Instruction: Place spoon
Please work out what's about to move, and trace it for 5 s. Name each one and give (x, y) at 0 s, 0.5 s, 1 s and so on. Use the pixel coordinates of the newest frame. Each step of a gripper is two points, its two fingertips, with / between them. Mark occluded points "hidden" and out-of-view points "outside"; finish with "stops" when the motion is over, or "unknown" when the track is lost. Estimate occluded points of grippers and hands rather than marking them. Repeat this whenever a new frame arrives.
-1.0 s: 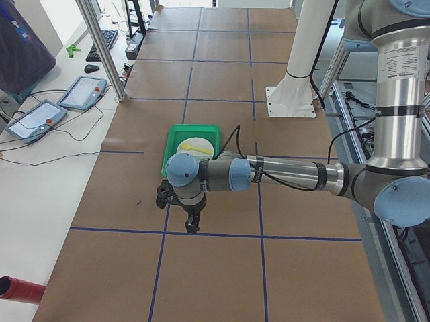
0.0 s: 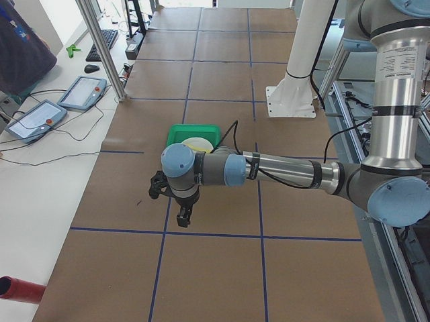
black robot gripper: (183, 227)/(184, 223) (180, 210)/(181, 207) (178, 194)/(179, 190) (183, 180)/(184, 177) (187, 166)/(188, 163) (191, 154)/(192, 151) (193, 154)/(194, 150) (194, 153)/(196, 149) (195, 152)/(196, 149) (195, 151)/(197, 148) (194, 147)/(195, 144)

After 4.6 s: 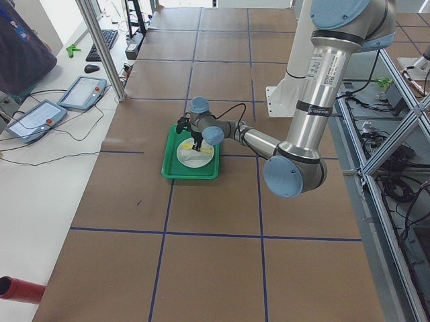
yellow plastic spoon: (196, 148) (193, 143) (191, 138) (192, 135) (196, 134) stops
black robot gripper: (196, 151)/(197, 148) (194, 145)/(195, 143) (193, 139)/(193, 137) (194, 136)/(194, 134) (198, 135)/(198, 133) (199, 136)/(199, 133) (196, 134)/(196, 131) (189, 145)/(190, 142) (181, 170)/(182, 167) (174, 196)/(175, 193) (180, 224)/(181, 221)

